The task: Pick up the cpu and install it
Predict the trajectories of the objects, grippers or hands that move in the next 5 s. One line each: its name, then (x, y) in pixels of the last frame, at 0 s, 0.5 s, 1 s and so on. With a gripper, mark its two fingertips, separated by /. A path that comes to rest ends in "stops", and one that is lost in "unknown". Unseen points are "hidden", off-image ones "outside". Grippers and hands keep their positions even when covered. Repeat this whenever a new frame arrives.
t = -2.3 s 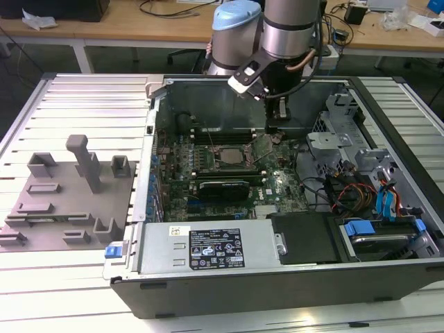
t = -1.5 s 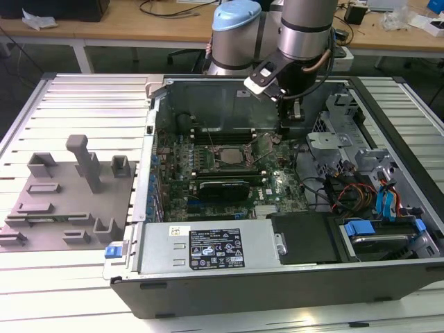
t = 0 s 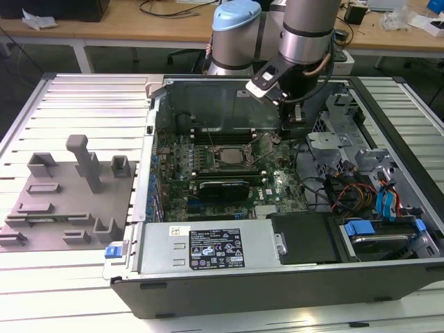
metal CPU socket load plate: (261, 148) (261, 148) (261, 148) (261, 148) (261, 148) (261, 148) (261, 148) (261, 148) (260, 147) (256, 146) (252, 145)
gripper: (282, 136)/(282, 135) (282, 136)/(282, 136) (281, 139)/(281, 138) (279, 144)/(279, 144) (278, 144)/(278, 144) (278, 144)/(278, 144) (277, 144)/(277, 144) (276, 144)/(276, 144) (274, 144)/(274, 144) (268, 144)/(268, 144) (262, 144)/(262, 144)

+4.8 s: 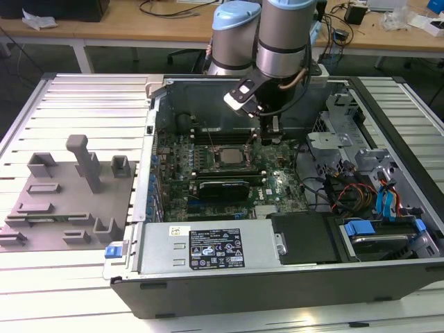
metal CPU socket load plate: (253, 145) (250, 144) (249, 144) (248, 144) (246, 144) (244, 145) (237, 151) (232, 156) stops
gripper: (265, 144)/(265, 144) (260, 144)/(260, 144) (258, 144)/(258, 144) (257, 144)/(257, 144) (256, 144)/(255, 144) (254, 144)/(254, 144) (252, 144)/(252, 144) (252, 145)/(252, 144) (248, 147)/(248, 147) stops

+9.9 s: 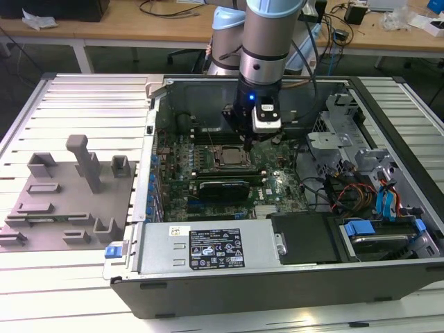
gripper: (247, 149)/(247, 149) (248, 149)/(247, 149) (248, 149)/(248, 149) (248, 150)/(248, 149) (248, 150)/(248, 150) (246, 150)/(246, 150) (240, 150)/(240, 150) (234, 150)/(234, 150) (227, 151)/(227, 151) (223, 152)/(223, 152) (219, 155)/(219, 155)

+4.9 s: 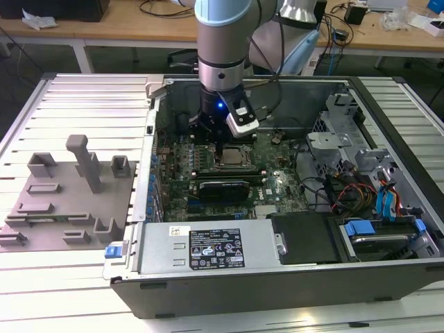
gripper: (219, 154)/(219, 154) (219, 156)/(218, 156) (218, 157)/(218, 157) (218, 157)/(218, 157) (218, 158)/(218, 158) (218, 158)/(218, 158) (218, 157)/(218, 157) (219, 156)/(218, 156) (219, 152)/(218, 152) (222, 151)/(221, 151) (232, 151)/(231, 151)

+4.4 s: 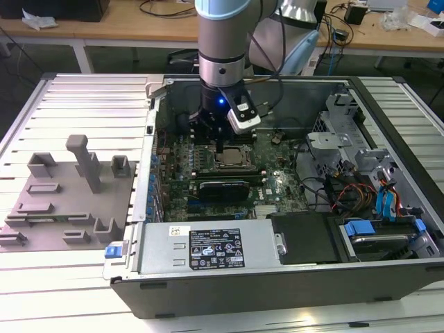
gripper: (220, 151)/(220, 151) (230, 151)/(230, 151) (235, 151)/(235, 151) (235, 148)/(235, 148) (236, 145)/(235, 145) (236, 145)/(235, 145) (236, 145)/(235, 145) (235, 145)/(234, 145) (223, 145)/(223, 145) (209, 145)/(209, 145) (209, 145)/(209, 145)

